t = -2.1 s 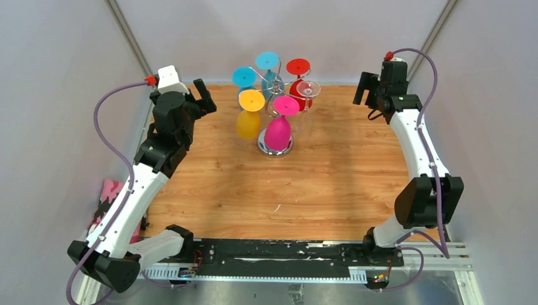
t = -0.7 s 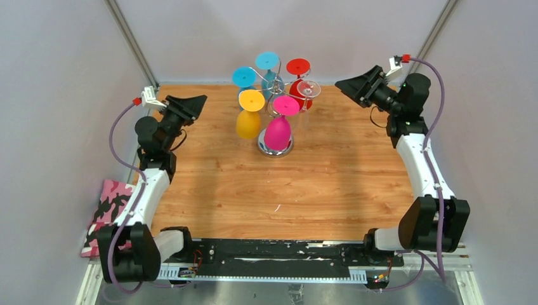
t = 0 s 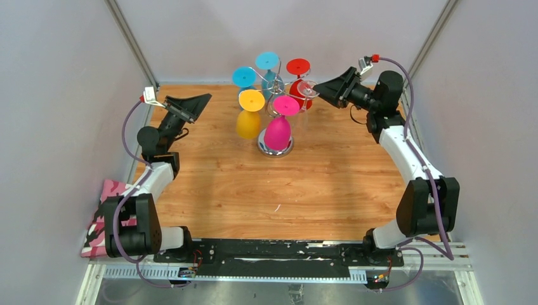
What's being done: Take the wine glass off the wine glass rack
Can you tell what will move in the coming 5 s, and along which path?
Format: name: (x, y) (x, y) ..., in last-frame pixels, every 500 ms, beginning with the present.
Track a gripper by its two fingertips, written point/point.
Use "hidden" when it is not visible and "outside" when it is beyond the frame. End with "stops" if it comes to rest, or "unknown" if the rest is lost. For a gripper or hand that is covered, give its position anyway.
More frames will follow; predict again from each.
clear wine glass: (303, 115) (302, 114) (302, 114) (303, 117) (301, 120) (300, 123) (300, 126) (300, 129) (298, 129) (292, 128) (292, 123)
red wine glass: (300, 88) (300, 87) (299, 86) (301, 89) (303, 93) (304, 97) (306, 101) stops
pink wine glass: (280, 127) (279, 127) (279, 127) (278, 127) (273, 128) (268, 129) stops
blue wine glass: (247, 94) (248, 93) (248, 93) (249, 92) (251, 90) (253, 88) (256, 86) stops
blue wine glass: (271, 80) (271, 80) (272, 80) (273, 80) (277, 80) (280, 81) (285, 83) stops
robot's right gripper: (313, 87)/(315, 92) (312, 87)/(313, 89) (311, 87)/(311, 88) (311, 89)/(311, 89) (307, 92)/(307, 92) (304, 92)/(304, 92) (304, 101)/(304, 101) (305, 104)/(305, 104) (305, 104)/(305, 104) (298, 104)/(298, 104) (297, 94)/(297, 94)

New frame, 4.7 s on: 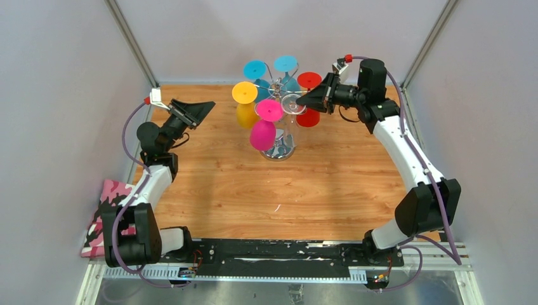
clear wine glass: (290, 127) (294, 120) (305, 125) (323, 138) (327, 107) (296, 72) (276, 76) (266, 85) (251, 91) (243, 93) (218, 78)
robot's left gripper: (212, 103)/(213, 102) (212, 105)/(213, 103) (212, 105)/(213, 103) (209, 108)/(212, 106) (221, 97)/(229, 103) (243, 87)/(241, 95) (245, 83)/(240, 95) (245, 84)/(239, 96) (232, 91)/(226, 105) (222, 103)/(221, 105) (216, 104)/(216, 106)
robot's right gripper: (297, 101)/(297, 102) (302, 92)/(302, 92) (312, 96)/(312, 97) (329, 123)/(329, 123) (342, 91)/(342, 91) (330, 62)/(330, 62) (305, 66)/(304, 66) (299, 78)/(298, 78) (297, 81)/(297, 81) (291, 72)/(291, 72) (293, 77)/(277, 79)

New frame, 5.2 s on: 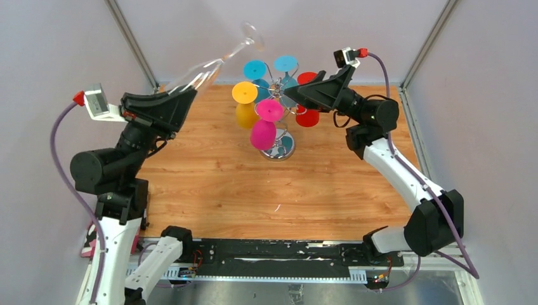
clear wine glass: (205, 71) (191, 81) (192, 102) (193, 116) (194, 118) (193, 114) stops
robot's left gripper: (193, 83)/(194, 85) (166, 53)/(169, 52) (189, 94)/(192, 93) (192, 113)/(195, 113) (195, 108)/(198, 107) (189, 106)/(199, 104) (180, 88)/(193, 85) (176, 74)/(192, 72) (185, 97)/(199, 96) (180, 98)/(194, 97) (180, 98)/(193, 98)
robot's right gripper: (299, 87)/(285, 89) (338, 84)/(329, 85) (340, 80)/(334, 87) (346, 80)/(339, 88) (346, 82)/(339, 90) (345, 83)/(339, 91) (344, 84)/(338, 92) (331, 84)/(329, 92) (317, 69)/(316, 76) (311, 75)/(311, 78) (313, 73)/(313, 73)

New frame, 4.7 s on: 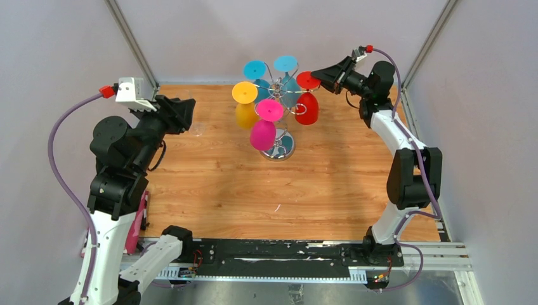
red wine glass: (307, 102) (308, 100) (311, 98) (307, 99) (302, 95) (328, 96) (359, 82) (316, 78) (293, 72) (270, 80) (253, 86)
robot's left gripper: (180, 98)/(194, 97) (180, 100)/(194, 99) (182, 102)/(194, 102) (183, 103)/(194, 102) (183, 103)/(194, 102) (184, 104)/(194, 103) (214, 91)/(226, 92) (246, 78)/(246, 89) (253, 84)/(249, 95) (255, 84)/(250, 94) (242, 98)/(240, 105)
robot's right gripper: (311, 73)/(311, 75) (315, 73)/(315, 73) (320, 71)/(320, 71) (311, 76)/(311, 76) (306, 69)/(306, 69) (338, 67)/(338, 67) (371, 63)/(371, 63) (342, 63)/(342, 63) (323, 56)/(323, 56) (297, 64)/(297, 64) (291, 62)/(291, 62)

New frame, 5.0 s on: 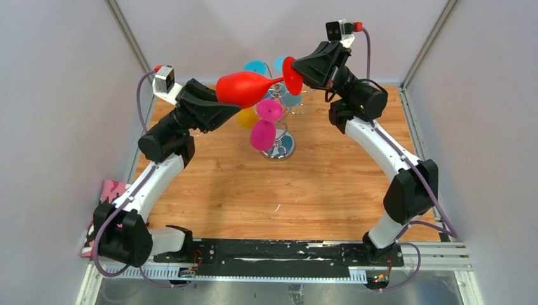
red wine glass: (251, 87) (245, 86) (135, 53) (168, 113) (184, 143) (180, 136) (181, 143) stops
robot's left gripper: (242, 99)/(240, 105) (235, 100)/(235, 101) (153, 66)/(153, 66) (188, 134)/(189, 134) (194, 139)/(195, 139) (191, 134)/(191, 134) (191, 140)/(191, 140) (190, 143)/(193, 143) (184, 124)/(191, 123) (173, 89)/(184, 87) (221, 106)/(233, 105)
robot's right gripper: (291, 62)/(291, 62) (295, 66)/(279, 67) (319, 61)/(299, 66) (328, 64)/(312, 69) (329, 66)/(314, 72) (329, 65)/(314, 74) (331, 64)/(316, 74) (330, 65)/(315, 76) (329, 67)/(315, 77) (320, 60)/(318, 69) (320, 67)/(321, 74)

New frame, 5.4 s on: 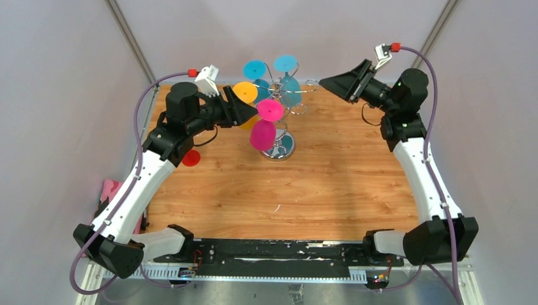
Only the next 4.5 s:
robot's left gripper: (246, 111)/(257, 110) (239, 111)/(250, 110) (231, 117)/(243, 117) (230, 121)/(242, 122) (231, 123)/(243, 124) (231, 126)/(243, 127) stops
robot's right gripper: (320, 81)/(323, 84) (283, 129)/(287, 129) (271, 127)/(275, 130) (272, 117)/(275, 120) (272, 124)/(274, 126) (278, 120)/(280, 123) (272, 116)/(274, 119) (278, 113)/(279, 115) (271, 112)/(272, 113) (271, 113)/(271, 113)

